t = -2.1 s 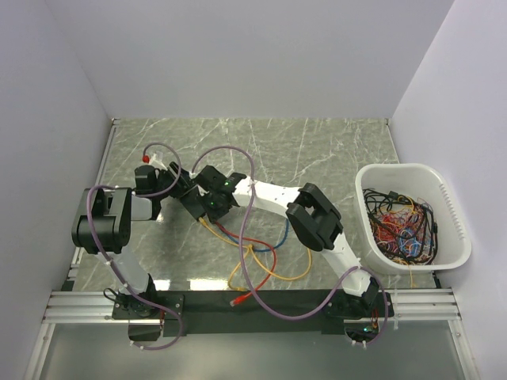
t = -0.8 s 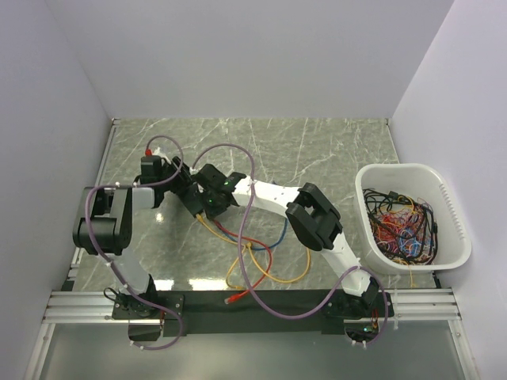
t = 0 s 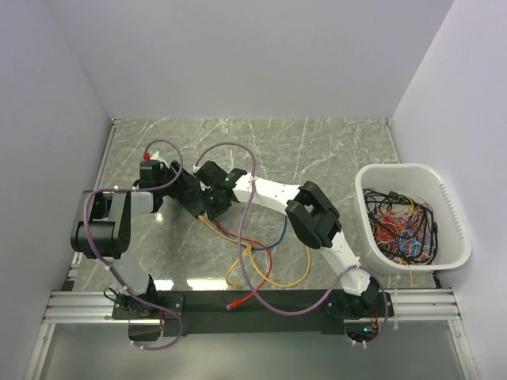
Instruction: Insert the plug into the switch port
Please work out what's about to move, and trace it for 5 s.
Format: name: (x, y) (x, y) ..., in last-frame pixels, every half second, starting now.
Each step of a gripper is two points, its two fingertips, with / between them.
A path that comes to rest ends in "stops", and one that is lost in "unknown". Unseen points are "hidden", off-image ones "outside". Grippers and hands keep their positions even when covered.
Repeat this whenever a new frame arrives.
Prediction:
black network switch: (199, 195) (200, 195) (200, 195) (201, 193) (202, 189) (205, 184) (205, 182) (205, 182) (206, 182) (212, 185) (213, 187)
blue ethernet cable: (262, 226) (263, 225) (263, 224) (264, 221) (267, 215) (270, 207) (272, 204) (272, 204) (273, 204) (276, 207) (276, 207)
red ethernet cable: (250, 260) (250, 258) (250, 257) (251, 255) (255, 249) (261, 238) (261, 235) (262, 234) (265, 234) (271, 236) (272, 237)
yellow ethernet cable: (228, 251) (227, 251) (227, 251) (230, 248) (233, 243) (239, 234) (241, 231) (241, 231) (242, 232) (248, 236) (249, 237)
yellow ethernet cable: (284, 266) (284, 264) (284, 261) (284, 260) (283, 258) (283, 255) (284, 254) (283, 255) (283, 256) (288, 258) (289, 259)
robot's left gripper: (188, 187)/(198, 180) (189, 187)/(198, 180) (189, 187)/(199, 180) (190, 186)/(200, 180) (191, 183)/(201, 178) (192, 183)/(202, 177) (194, 180)/(204, 175) (196, 178)/(205, 174) (197, 178)/(205, 174) (206, 181)/(214, 176) (206, 183)/(215, 177)
robot's right gripper: (211, 217)/(213, 216) (212, 216)/(214, 215) (212, 216)/(214, 215) (213, 214)/(214, 213) (214, 209)/(216, 208) (219, 202)/(220, 201) (218, 202)/(220, 201) (218, 202)/(219, 201) (219, 202)/(220, 201) (225, 207)/(226, 206) (225, 208)/(226, 207)

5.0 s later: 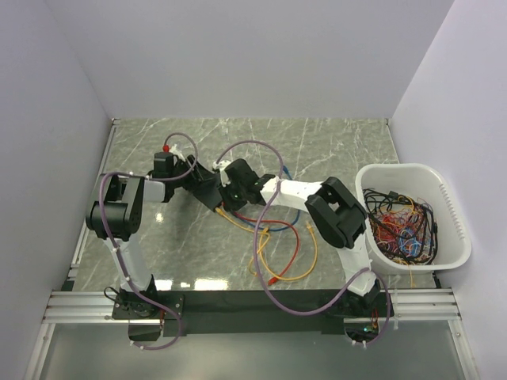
blue ethernet cable: (276, 207) (275, 207) (273, 205) (272, 204) (276, 206) (276, 206) (276, 206) (275, 208) (264, 209) (257, 212) (254, 214)
red ethernet cable: (273, 237) (271, 237) (267, 233) (265, 231) (271, 235) (271, 235) (271, 235) (271, 235) (269, 235) (263, 238) (259, 239)
yellow ethernet cable: (289, 259) (288, 259) (288, 256) (287, 255) (288, 257) (288, 257) (288, 257) (288, 257) (287, 258) (280, 264) (275, 267)
robot's left gripper: (207, 183)/(215, 177) (204, 184)/(212, 179) (197, 183)/(207, 177) (194, 181)/(205, 175) (201, 181)/(212, 174) (201, 178)/(211, 171) (201, 181)/(211, 174) (200, 181)/(211, 174) (208, 169)/(217, 165) (218, 176)/(223, 177) (219, 175)/(223, 177)
robot's right gripper: (225, 208)/(226, 207) (222, 207)/(224, 206) (219, 204)/(220, 203) (210, 205)/(217, 199) (224, 166)/(238, 160) (281, 160)/(296, 161) (283, 170)/(295, 171) (287, 170)/(289, 170) (261, 158)/(263, 157) (227, 182)/(228, 180) (225, 184)/(226, 182)

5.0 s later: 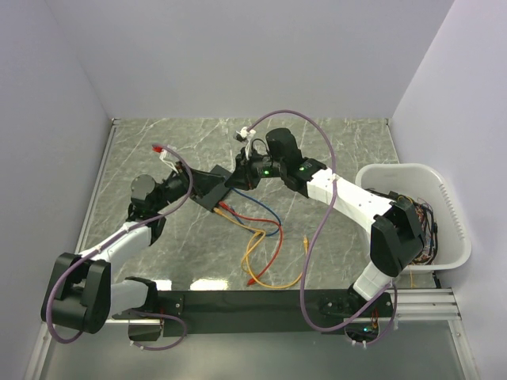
blue ethernet cable: (253, 214) (255, 213) (261, 212) (271, 212) (272, 211) (271, 210) (264, 201) (254, 199) (252, 203) stops
red ethernet cable: (259, 239) (259, 239) (262, 238) (268, 234) (268, 234) (267, 234) (263, 233) (248, 232) stops
robot's left gripper: (220, 176)/(224, 178) (225, 178)/(226, 178) (225, 173)/(225, 173) (223, 173)/(223, 173) (221, 176)/(221, 176) (221, 177)/(221, 177) (218, 170)/(225, 171) (218, 161)/(224, 166) (222, 154)/(226, 159) (230, 158)/(232, 162) (232, 159)/(233, 161)
robot's right gripper: (225, 184)/(226, 183) (227, 183)/(228, 181) (225, 182)/(229, 176) (245, 168)/(263, 162) (276, 178)/(291, 177) (284, 179)/(284, 179) (262, 155)/(262, 155) (243, 169)/(243, 169) (237, 179)/(237, 179) stops

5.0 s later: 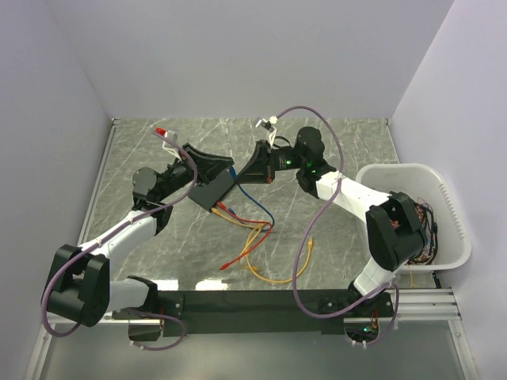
blue ethernet cable: (251, 203) (251, 203) (251, 202) (250, 200) (250, 200) (250, 200) (252, 205) (252, 219) (252, 225) stops
robot's left gripper: (232, 159)/(233, 161) (230, 160)/(231, 161) (222, 155)/(223, 154) (219, 154)/(220, 153) (219, 153)/(220, 152) (219, 153)/(220, 152) (204, 154)/(215, 144) (191, 158)/(200, 150) (200, 161)/(207, 156) (204, 162)/(211, 158) (206, 164)/(211, 160)
robot's right gripper: (234, 181)/(234, 181) (232, 179)/(231, 177) (234, 165)/(241, 157) (221, 165)/(230, 158) (223, 167)/(228, 162) (224, 165)/(225, 164) (233, 174)/(234, 173) (238, 191)/(239, 191) (233, 200)/(234, 199) stops

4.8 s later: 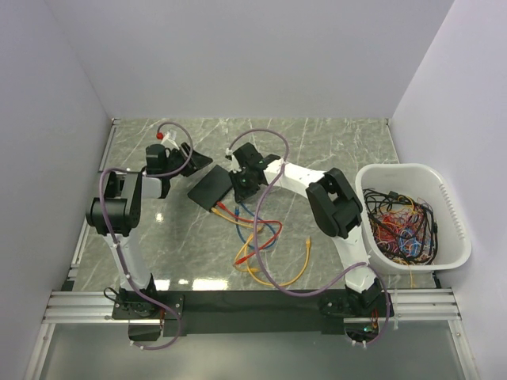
blue ethernet cable: (253, 225) (251, 223) (250, 221) (250, 221) (249, 221) (248, 222) (248, 223) (248, 223) (249, 222) (250, 216) (251, 205)
red ethernet cable: (256, 231) (254, 231) (252, 230) (252, 230) (250, 229) (251, 230) (251, 231) (252, 232) (254, 230) (257, 224) (262, 208)
yellow ethernet cable: (239, 240) (238, 240) (237, 240) (237, 240) (235, 240) (235, 240) (235, 241) (235, 241) (236, 241) (238, 235) (241, 221)
yellow ethernet cable: (273, 266) (273, 266) (273, 267) (273, 267) (273, 267) (273, 267) (273, 267) (273, 268) (273, 268) (273, 264) (274, 254)
robot's left gripper: (206, 163)/(211, 159) (208, 172)/(213, 168) (212, 173)/(217, 169) (206, 167)/(213, 163) (204, 173)/(211, 169) (203, 175)/(211, 171) (204, 175)/(211, 172) (205, 175)/(212, 172) (205, 175)/(212, 172) (204, 175)/(210, 172) (199, 174)/(206, 171)
robot's right gripper: (237, 201)/(238, 201) (232, 203)/(233, 202) (229, 201)/(230, 200) (228, 202)/(229, 201) (226, 202)/(227, 201) (225, 203)/(226, 202) (226, 202)/(227, 202) (227, 201)/(228, 201) (226, 199)/(226, 199) (226, 197)/(227, 196) (222, 190)/(222, 190)

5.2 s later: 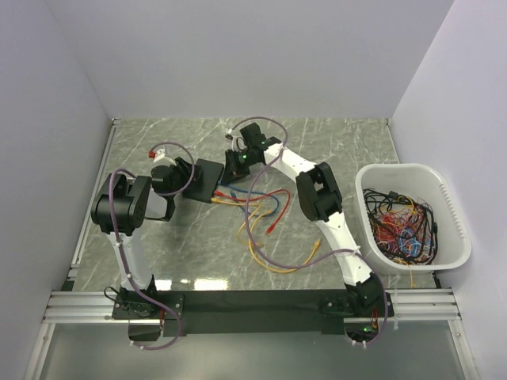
black network switch: (204, 180) (210, 173) (214, 178) (216, 183) (216, 188) (216, 191) stops
blue ethernet cable: (251, 201) (273, 176) (279, 200) (274, 218) (272, 228) (271, 234) stops
red ethernet cable: (263, 203) (272, 162) (272, 202) (266, 221) (269, 228) (268, 233) (264, 235) (262, 236) (249, 243) (240, 251) (236, 251)
yellow ethernet cable: (242, 216) (261, 189) (259, 216) (253, 228) (248, 236) (245, 241) stops
yellow ethernet cable: (274, 251) (290, 230) (302, 236) (300, 247) (294, 258) (290, 264) stops
robot's left gripper: (196, 172)/(203, 169) (199, 170)/(207, 167) (212, 169)/(219, 167) (216, 167)/(223, 165) (218, 168)/(225, 166) (217, 173)/(224, 170) (214, 174)/(221, 171) (213, 180)/(220, 176) (213, 177)/(219, 173) (213, 180)/(219, 177) (213, 181)/(219, 178)
robot's right gripper: (220, 183)/(221, 183) (219, 165)/(219, 165) (233, 180)/(233, 180) (227, 192)/(227, 192) (220, 196)/(232, 191) (239, 172)/(258, 167) (283, 202)/(299, 201) (293, 236)/(296, 236) (275, 242)/(279, 241) (262, 249)/(274, 248) (255, 245)/(268, 243)

